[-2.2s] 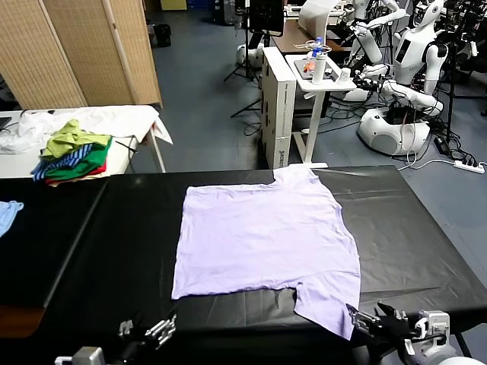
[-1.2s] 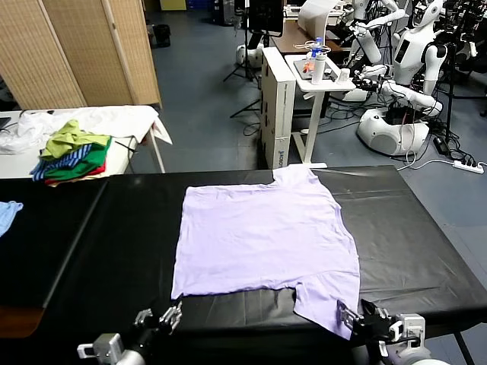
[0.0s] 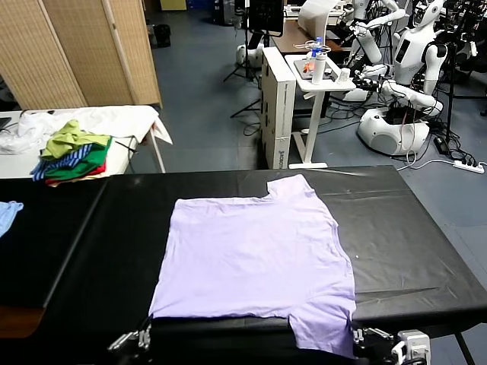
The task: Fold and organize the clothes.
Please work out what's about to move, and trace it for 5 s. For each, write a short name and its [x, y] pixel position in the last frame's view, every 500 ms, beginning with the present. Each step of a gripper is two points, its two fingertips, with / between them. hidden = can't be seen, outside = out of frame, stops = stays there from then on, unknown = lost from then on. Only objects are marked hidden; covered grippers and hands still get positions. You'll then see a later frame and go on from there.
lavender T-shirt: [260, 261] [258, 248] [254, 238] [253, 235] [253, 233] [253, 233] [252, 234] [251, 238] [246, 254] [243, 264] [240, 265]
robot's left gripper: [153, 311]/[156, 311] [156, 284]/[159, 284] [161, 269]/[164, 268] [161, 253]/[164, 254] [161, 253]/[167, 253] [150, 271]/[181, 272] [154, 277]/[177, 277] [164, 280]/[167, 280] [152, 300]/[155, 300] [136, 318]/[149, 318] [113, 310]/[150, 305]
robot's right gripper: [340, 293]/[337, 293] [338, 251]/[335, 251] [320, 232]/[318, 232] [323, 229]/[321, 229] [331, 238]/[313, 240] [355, 249]/[328, 252] [352, 263]/[337, 264] [345, 270]/[342, 270] [349, 287]/[346, 287] [358, 293]/[330, 299] [358, 239]/[327, 245]

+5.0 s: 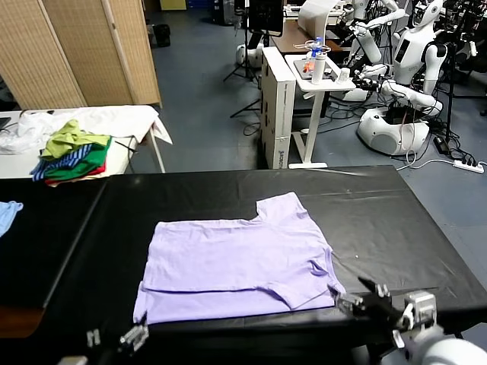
lavender T-shirt: [240, 265] [240, 265] [240, 265] [240, 265] [240, 265] [240, 264] [240, 263] [240, 264] [240, 272] [240, 278] [240, 280]
robot's left gripper: [113, 310]/[150, 305] [131, 250]/[162, 248] [137, 221]/[163, 218] [148, 223]/[173, 221] [152, 223]/[174, 221] [163, 222]/[168, 222] [159, 217]/[161, 217] [152, 219]/[155, 220] [155, 241]/[158, 241] [153, 264]/[156, 264] [150, 278]/[153, 278]
robot's right gripper: [358, 239]/[327, 245] [333, 200]/[307, 205] [318, 197]/[293, 201] [314, 201]/[290, 205] [306, 204]/[292, 206] [299, 206]/[297, 207] [300, 192]/[298, 192] [313, 199]/[310, 200] [324, 227]/[321, 228] [323, 256]/[320, 256] [320, 262]/[314, 264]

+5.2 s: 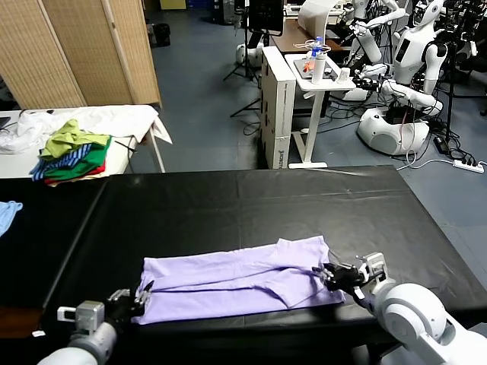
lavender T-shirt: [240, 281] [240, 281] [240, 281] [240, 281] [239, 279] [238, 279] [238, 279] [235, 279] [225, 280] [201, 281] [178, 281]
robot's left gripper: [143, 280]/[158, 281] [127, 263]/[159, 262] [136, 258]/[165, 255] [145, 259]/[161, 257] [151, 255]/[153, 255] [127, 258]/[156, 254] [128, 277]/[158, 271] [138, 285]/[157, 280] [148, 283]/[152, 281] [98, 278]/[103, 277] [105, 264]/[110, 264]
robot's right gripper: [326, 260]/[307, 268] [351, 239]/[322, 244] [337, 236]/[311, 237] [327, 237]/[313, 237] [325, 237]/[318, 237] [343, 230]/[316, 231] [354, 232]/[326, 232] [353, 232]/[325, 232] [353, 230]/[325, 231] [351, 232]/[323, 233] [360, 235]/[331, 235]

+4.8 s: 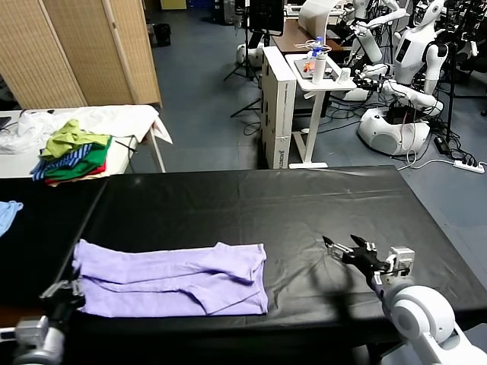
lavender T-shirt: [172, 281] [187, 280] [203, 279] [216, 278] [217, 278] stops
robot's left gripper: [78, 265]/[83, 265] [156, 261]/[160, 260] [215, 257]/[219, 256] [242, 260]/[246, 260] [248, 258]/[252, 258] [244, 263]/[259, 262] [193, 247]/[223, 244] [142, 250]/[175, 246] [130, 252]/[163, 247] [134, 257]/[166, 252] [156, 267]/[184, 259]
robot's right gripper: [353, 232]/[325, 233] [369, 243]/[340, 243] [371, 252]/[341, 251] [369, 254]/[339, 254] [367, 255]/[337, 255] [345, 246]/[318, 249] [302, 242]/[275, 251] [261, 245]/[242, 253] [260, 256]/[257, 257] [273, 259]/[257, 264] [319, 242]/[291, 248]

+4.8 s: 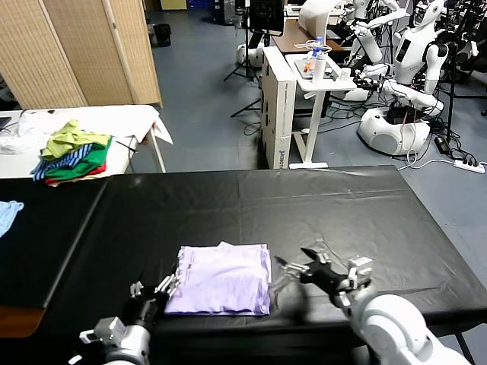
lavender T-shirt: [220, 280] [220, 280] [215, 279] [173, 275] [148, 271] [150, 267] [165, 270] [174, 273] [179, 273] [195, 271] [214, 267]
robot's left gripper: [149, 264]/[178, 257] [163, 271]/[189, 262] [179, 270]/[188, 266] [151, 260]/[155, 259] [62, 239]/[67, 239] [127, 239]/[132, 239] [209, 255]/[217, 255] [179, 242]/[214, 244] [150, 243]/[186, 244] [141, 245]/[177, 244] [143, 253]/[178, 250]
robot's right gripper: [301, 247]/[274, 254] [327, 240]/[299, 245] [329, 240]/[301, 245] [328, 241]/[300, 246] [320, 244]/[293, 249] [322, 250]/[295, 255] [314, 254]/[286, 259] [264, 260]/[238, 264] [226, 269]/[211, 272] [250, 261]/[248, 261] [298, 242]/[284, 247]

